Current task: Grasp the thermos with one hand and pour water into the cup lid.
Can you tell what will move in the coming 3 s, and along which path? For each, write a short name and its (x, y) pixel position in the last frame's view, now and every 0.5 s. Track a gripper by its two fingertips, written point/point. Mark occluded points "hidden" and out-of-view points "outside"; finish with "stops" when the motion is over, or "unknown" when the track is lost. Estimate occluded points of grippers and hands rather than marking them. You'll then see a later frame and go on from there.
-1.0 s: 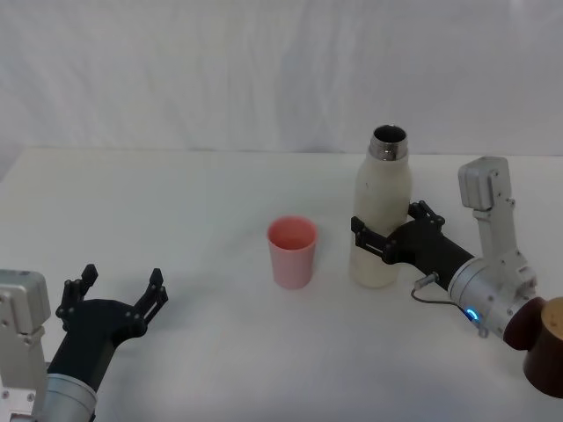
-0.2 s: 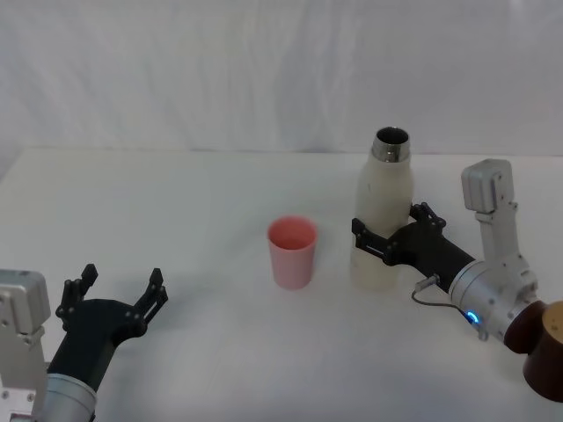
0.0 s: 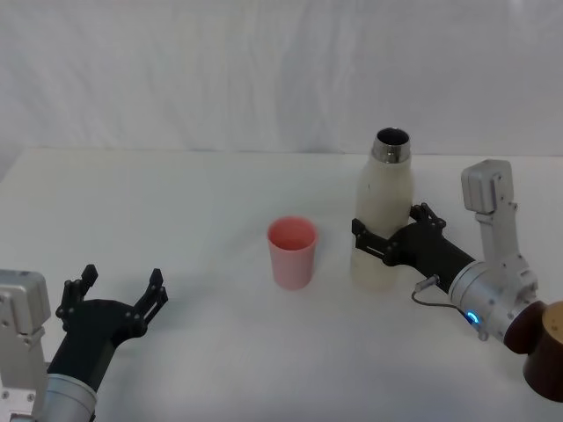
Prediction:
robot's right gripper: (355, 225)/(400, 207) (355, 225)/(400, 207) (358, 229)/(403, 211) (371, 235)/(417, 217) (370, 246)/(418, 228) (370, 262)/(419, 243) (368, 263)/(417, 244)

